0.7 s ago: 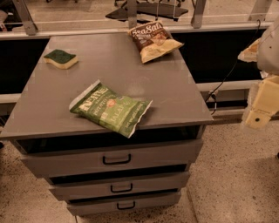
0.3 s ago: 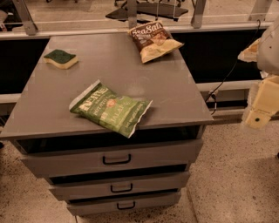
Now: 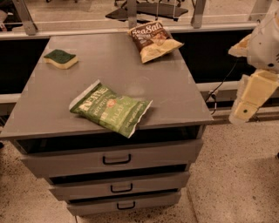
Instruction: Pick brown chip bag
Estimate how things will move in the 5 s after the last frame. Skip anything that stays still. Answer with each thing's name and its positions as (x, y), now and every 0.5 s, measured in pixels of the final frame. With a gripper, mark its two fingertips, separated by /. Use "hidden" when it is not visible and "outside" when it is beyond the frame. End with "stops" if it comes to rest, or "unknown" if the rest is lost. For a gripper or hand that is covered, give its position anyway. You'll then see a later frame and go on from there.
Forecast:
brown chip bag: (154, 42) (154, 42) (154, 42) (154, 42) (154, 42) (154, 42) (154, 42) (154, 42) (153, 42) (150, 42) (147, 42)
robot gripper: (235, 121)/(229, 52) (202, 96)/(202, 36) (183, 83)/(189, 30) (171, 76)/(183, 27) (160, 70)/(177, 24) (153, 64)/(173, 28) (151, 61)/(170, 31) (151, 59)/(167, 35) (153, 55)/(162, 41) (153, 50)/(156, 46) (150, 45)/(151, 42)

